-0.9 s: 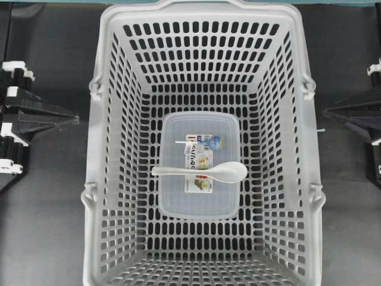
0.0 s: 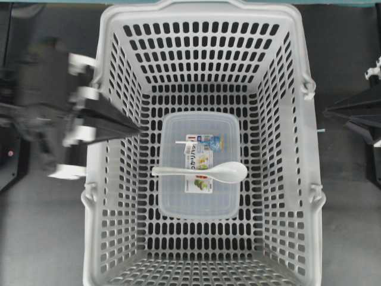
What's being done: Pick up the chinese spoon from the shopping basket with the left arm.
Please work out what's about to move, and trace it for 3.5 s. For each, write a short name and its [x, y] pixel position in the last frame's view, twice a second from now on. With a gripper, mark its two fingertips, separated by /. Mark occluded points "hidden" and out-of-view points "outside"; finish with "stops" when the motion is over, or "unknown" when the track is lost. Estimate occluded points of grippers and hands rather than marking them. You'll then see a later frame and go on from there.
white chinese spoon: [204, 172] [204, 172] hidden [203, 178] [207, 168] [210, 155] [211, 150] [211, 151]
robot's left gripper: [141, 129]/[140, 134] [190, 142]/[188, 161] [203, 155]/[199, 194] [198, 165]/[195, 188] [206, 162]/[205, 172] [204, 143]/[204, 154] stops
robot's right gripper: [332, 116]/[330, 107] [331, 131]/[327, 89] [331, 134]/[327, 84] stops

